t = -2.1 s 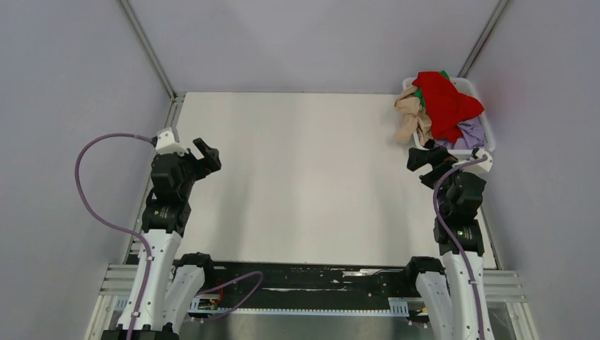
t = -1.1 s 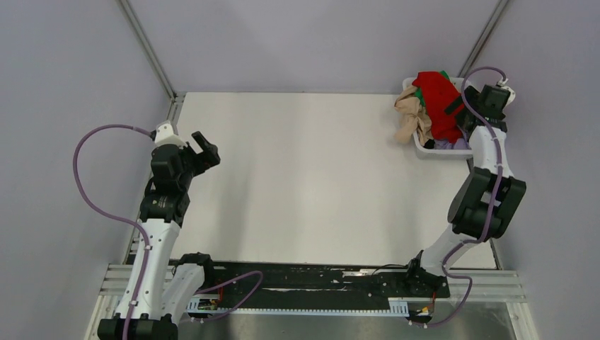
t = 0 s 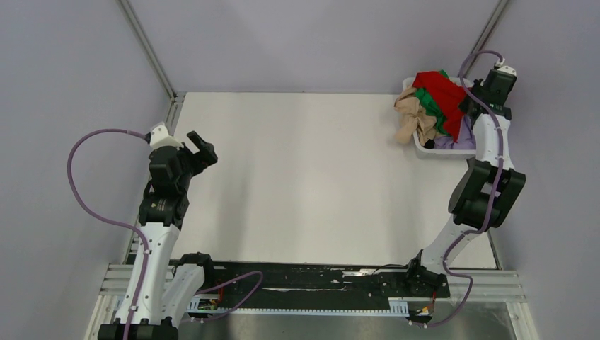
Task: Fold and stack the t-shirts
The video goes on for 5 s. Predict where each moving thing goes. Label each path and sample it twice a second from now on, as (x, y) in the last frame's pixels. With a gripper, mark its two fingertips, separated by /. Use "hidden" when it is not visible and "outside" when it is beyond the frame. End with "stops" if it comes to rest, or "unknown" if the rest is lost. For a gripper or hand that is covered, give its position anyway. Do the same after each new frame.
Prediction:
red t-shirt: (445, 101) (443, 110) (443, 110) (443, 109) (444, 106) (448, 89) (434, 81) (338, 124) (313, 167) (334, 198) (334, 198)
robot's left gripper: (186, 157)/(210, 144) (185, 156)/(209, 144) (183, 156)/(207, 143) (183, 157)/(208, 144) (182, 157)/(207, 144) (181, 158)/(206, 145) (184, 159)/(209, 147) (184, 162)/(208, 149) (184, 163)/(208, 149) (239, 180)/(256, 169) (272, 194)/(289, 187)
robot's right gripper: (465, 104)/(466, 105) (455, 125)/(462, 130) (461, 101)/(478, 110) (460, 111)/(465, 114) (467, 105)/(468, 106) (479, 42)/(480, 42) outside (355, 30)/(355, 30) (342, 118)/(342, 118) (401, 170)/(424, 188) (350, 172)/(375, 177)

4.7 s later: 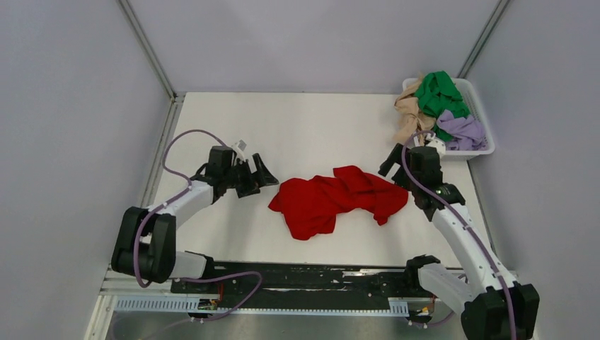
red t-shirt: (334, 198) (334, 198) (334, 199) (327, 194) (319, 161) (299, 188) (302, 199) stops
robot's left gripper: (260, 190)/(277, 181) (282, 193)/(295, 188) (288, 192)/(288, 192) (276, 176)/(276, 176) (227, 128)/(227, 128) (221, 133)/(222, 133) (225, 177)/(251, 172) (250, 170)/(274, 166) (269, 178)/(278, 177) (269, 174)/(269, 174) (262, 179)/(263, 179)
robot's right gripper: (382, 166)/(407, 179) (337, 181)/(360, 183) (341, 181)/(353, 182) (368, 155)/(369, 155) (417, 117)/(418, 117) (407, 126)/(408, 126) (385, 170)/(410, 184) (380, 169)/(405, 184) (374, 171)/(398, 186) (369, 180)/(392, 194) (344, 198)/(367, 206)

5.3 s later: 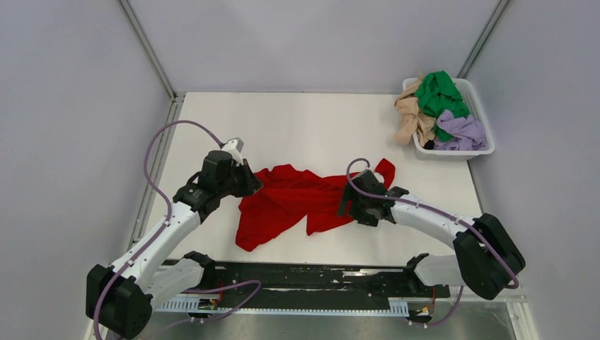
red t-shirt: (303, 200) (302, 199) (300, 199) (300, 197) (300, 196) (290, 184) (302, 151) (303, 159) (304, 180) (312, 195) (312, 195)
robot's left gripper: (261, 184)/(262, 184) (261, 182)/(261, 182) (259, 183)/(260, 182) (259, 184)/(260, 184) (260, 179)/(261, 179) (252, 143)/(253, 143) (212, 89)/(213, 89) (186, 71)/(187, 71) (254, 105)/(275, 108) (253, 130)/(276, 129) (258, 178)/(279, 174)
robot's right gripper: (338, 214)/(359, 221) (308, 232)/(329, 228) (300, 232)/(317, 222) (317, 214)/(326, 213) (338, 211)/(339, 211) (362, 171)/(363, 171) (400, 117)/(401, 117) (415, 105)/(415, 104) (379, 125)/(381, 125) (358, 143)/(381, 153) (346, 196)/(370, 206)

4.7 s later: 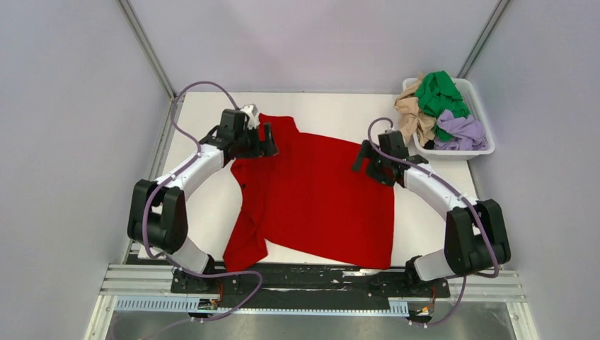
red t-shirt: (312, 195) (312, 195) (308, 179) (307, 170) stops
robot's left gripper: (256, 153)/(278, 151) (257, 181)/(278, 176) (245, 157)/(264, 148) (241, 141)/(259, 130) (235, 153)/(257, 145) (238, 225)/(263, 220) (243, 234)/(261, 230) (246, 235)/(260, 232) (252, 236)/(261, 236) (261, 236)/(261, 236) (261, 235)/(261, 235)
robot's right gripper: (351, 169)/(375, 179) (346, 191)/(369, 202) (353, 162)/(373, 176) (358, 150)/(378, 163) (377, 162)/(398, 177) (388, 181)/(409, 197) (391, 185)/(413, 203) (393, 185)/(415, 203) (395, 185)/(416, 204) (390, 196)/(410, 216) (387, 213)/(400, 226)

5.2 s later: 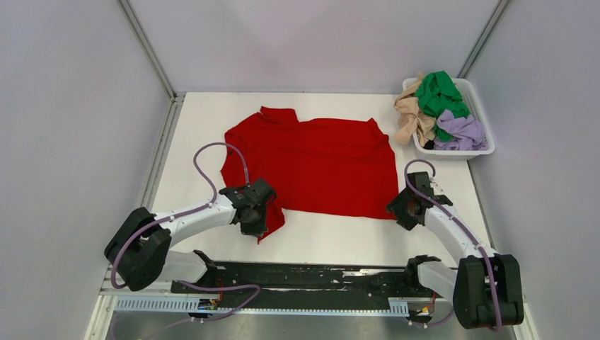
red t-shirt: (307, 168) (307, 171) (308, 180) (310, 186) (310, 185) (310, 179) (310, 173) (310, 169) stops
robot's left gripper: (260, 235)/(260, 235) (255, 238)/(255, 238) (248, 248)/(248, 248) (247, 258)/(247, 258) (266, 236)/(266, 236) (261, 202)/(261, 202) (252, 185)/(252, 185) (255, 159)/(255, 159) (250, 148)/(272, 148) (221, 180)/(246, 173) (222, 197)/(240, 186)
robot's right gripper: (389, 212)/(399, 222) (395, 213)/(396, 213) (395, 221)/(395, 222) (393, 242)/(393, 243) (390, 230)/(390, 230) (395, 215)/(396, 215) (399, 206)/(400, 207) (400, 196)/(401, 197) (393, 176)/(414, 195) (393, 198)/(413, 219) (393, 213)/(405, 228)

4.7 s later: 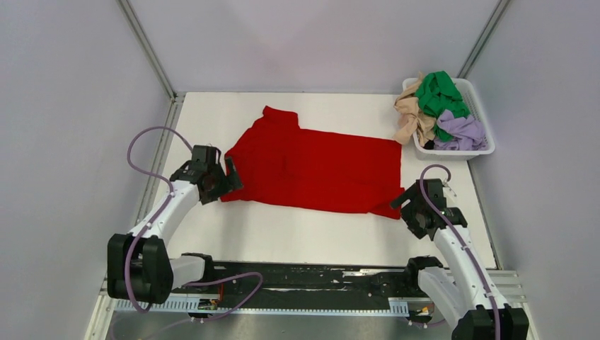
red t-shirt: (310, 167) (311, 167) (311, 167) (311, 169) (310, 180) (310, 192) (311, 198) stops
robot's left gripper: (217, 197)/(241, 186) (223, 196)/(237, 187) (235, 185)/(235, 185) (227, 185)/(227, 185) (222, 205)/(222, 205) (226, 224)/(226, 224) (226, 239)/(230, 236) (217, 233)/(238, 215) (218, 182)/(240, 167) (238, 136)/(259, 126) (252, 135)/(272, 126)
robot's right gripper: (393, 206)/(409, 226) (393, 217)/(404, 230) (394, 214)/(398, 219) (399, 215)/(400, 215) (407, 224)/(407, 224) (413, 236)/(414, 237) (414, 235)/(415, 236) (412, 236)/(414, 238) (407, 217)/(431, 238) (402, 177)/(424, 198) (402, 174)/(424, 194)

